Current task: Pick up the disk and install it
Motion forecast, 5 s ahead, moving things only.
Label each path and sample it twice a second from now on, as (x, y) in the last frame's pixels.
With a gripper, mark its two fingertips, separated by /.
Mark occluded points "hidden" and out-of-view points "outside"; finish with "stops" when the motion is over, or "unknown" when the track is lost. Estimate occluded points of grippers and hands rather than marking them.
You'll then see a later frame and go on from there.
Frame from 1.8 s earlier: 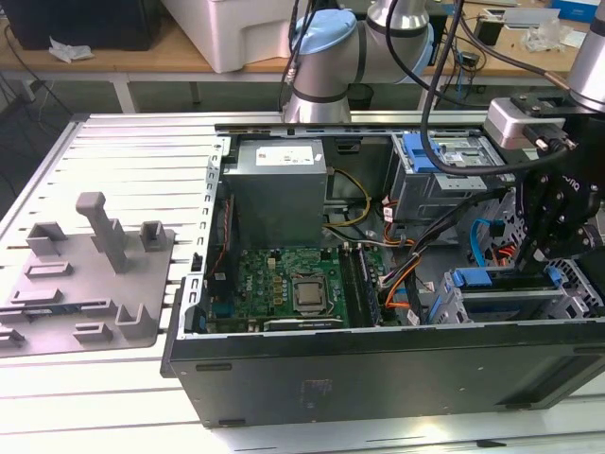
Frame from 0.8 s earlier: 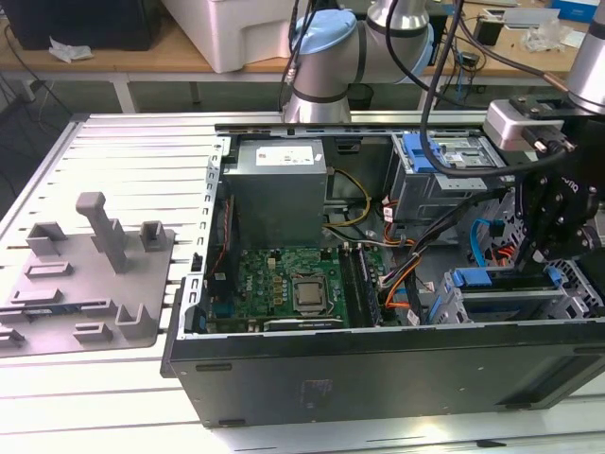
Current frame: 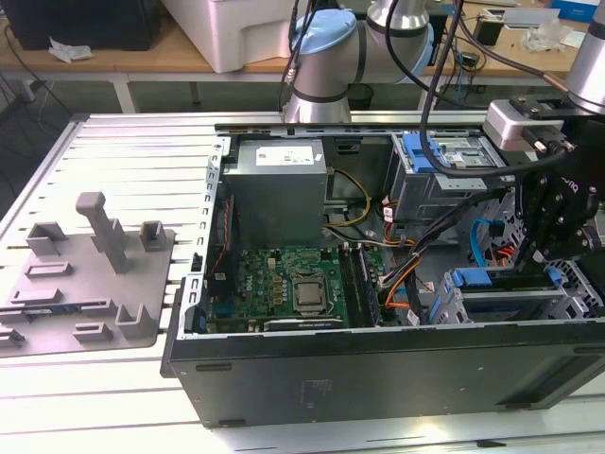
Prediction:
gripper: (526, 263)/(529, 267) (525, 261)/(530, 269) (523, 254)/(533, 268) (524, 242)/(533, 256) (523, 233)/(533, 246) (523, 226)/(533, 239) (521, 222)/(530, 235) (520, 218)/(530, 231) (521, 213)/(530, 225) stops

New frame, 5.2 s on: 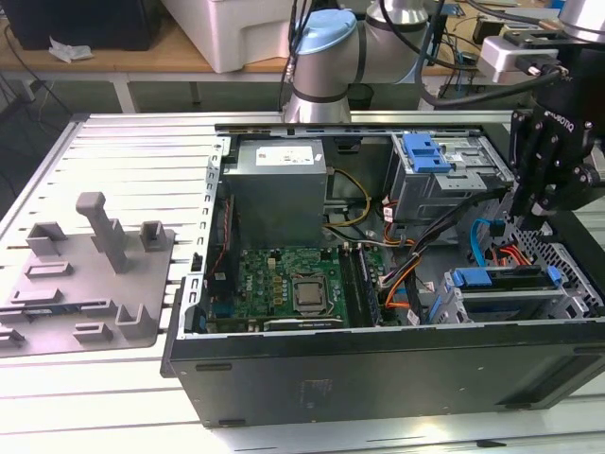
gripper: (520, 213)/(529, 225) (516, 214)/(526, 225) (513, 212)/(523, 223) (509, 214)/(519, 225) (505, 215)/(514, 226) (502, 217)/(511, 228) (500, 221)/(509, 232) (495, 222)/(503, 233) (494, 223)/(503, 233) (494, 223)/(503, 234) (497, 227)/(500, 230)

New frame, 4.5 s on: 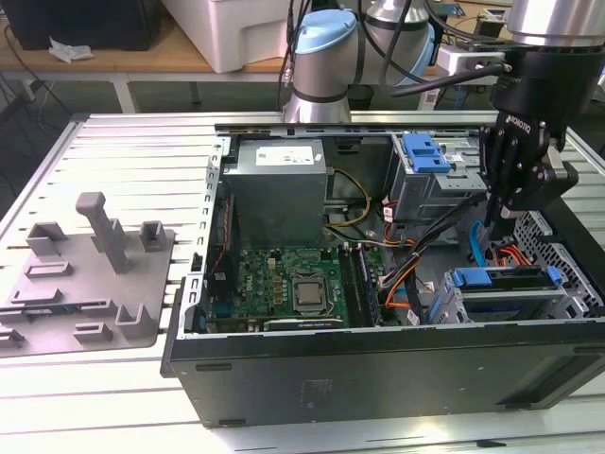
gripper: (494, 223)/(503, 234) (497, 227)/(500, 230) (497, 227)/(500, 230) (498, 228)/(500, 231) (499, 229)/(502, 233) (501, 234)/(504, 237) (504, 235)/(507, 238) (507, 236)/(510, 240) (511, 241)/(514, 245) stops

